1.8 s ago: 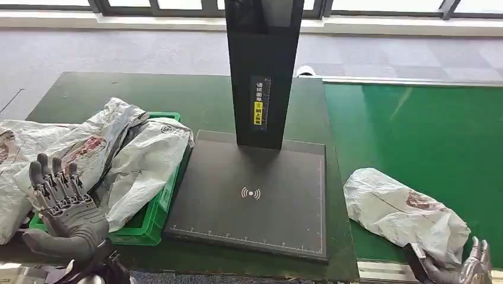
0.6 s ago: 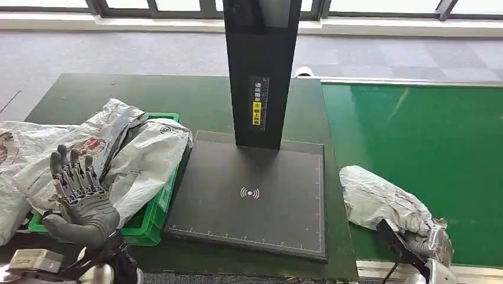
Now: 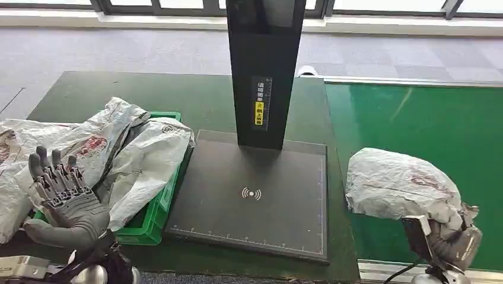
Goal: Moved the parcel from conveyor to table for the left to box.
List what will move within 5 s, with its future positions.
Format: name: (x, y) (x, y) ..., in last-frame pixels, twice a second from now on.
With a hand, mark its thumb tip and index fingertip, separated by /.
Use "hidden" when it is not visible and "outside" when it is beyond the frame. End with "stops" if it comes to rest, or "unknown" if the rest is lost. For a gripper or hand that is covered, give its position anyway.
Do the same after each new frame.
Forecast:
white plastic parcel with red print: (405, 188) (406, 180) (399, 180) (300, 191) (292, 194) (283, 198) (272, 204) (263, 209) (263, 209) (263, 209) (269, 210)
left robot hand: (26, 225)/(33, 157) (21, 228)/(28, 159) (23, 229)/(29, 158) (53, 213)/(47, 147) (102, 179)/(89, 119) (136, 159)/(120, 101) (146, 157)/(132, 99) (156, 156)/(143, 98) (156, 156)/(142, 98) (164, 156)/(145, 98) (238, 238)/(249, 191)
right robot hand: (435, 222)/(461, 210) (451, 228)/(478, 210) (442, 231)/(462, 212) (344, 204)/(355, 184) (333, 202)/(343, 178) (322, 203)/(338, 173) (310, 209)/(340, 168) (300, 213)/(343, 165) (300, 213)/(343, 165) (301, 214)/(343, 166) (313, 242)/(377, 172)

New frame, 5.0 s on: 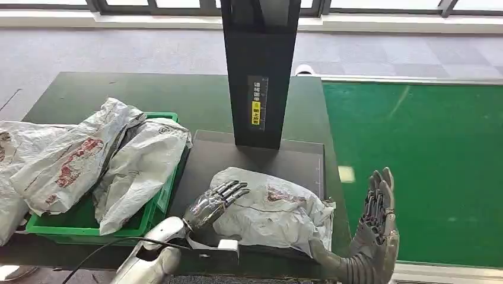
white plastic parcel with red print: (269, 210) (269, 210) (262, 211) (256, 213) (255, 219) (255, 225) (255, 228) (255, 228) (255, 237) (255, 244) (257, 240)
left robot hand: (238, 238)/(249, 191) (234, 236)/(249, 191) (231, 227)/(240, 203) (229, 220)/(232, 209) (232, 224)/(233, 197) (236, 229)/(235, 185) (239, 236)/(239, 185) (237, 244)/(245, 195) (236, 248)/(250, 220) (237, 249)/(253, 235) (238, 247)/(252, 226)
right robot hand: (313, 242)/(377, 172) (308, 246)/(371, 172) (304, 240)/(365, 167) (301, 235)/(361, 163) (302, 231)/(363, 159) (304, 228)/(365, 156) (304, 221)/(365, 150) (302, 211)/(363, 143) (297, 206)/(354, 139) (294, 206)/(349, 139) (299, 210)/(355, 144)

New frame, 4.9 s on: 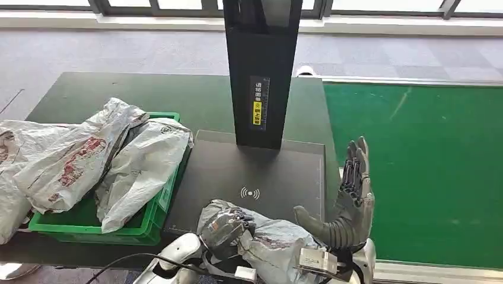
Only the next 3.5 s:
white plastic parcel with red print: (257, 243) (258, 227) (259, 211) (168, 124) (136, 95) (130, 84) (151, 94) (168, 114)
left robot hand: (240, 249)/(254, 230) (230, 237)/(246, 213) (221, 224)/(237, 196) (129, 163)/(123, 137) (101, 146)/(88, 116) (96, 137)/(84, 106) (120, 135)/(113, 109) (145, 143)/(137, 121)
right robot hand: (297, 208)/(353, 142) (305, 216)/(362, 151) (312, 224)/(371, 159) (324, 240)/(395, 181) (330, 248)/(406, 189) (335, 254)/(413, 196) (341, 259)/(423, 203) (343, 257)/(426, 202)

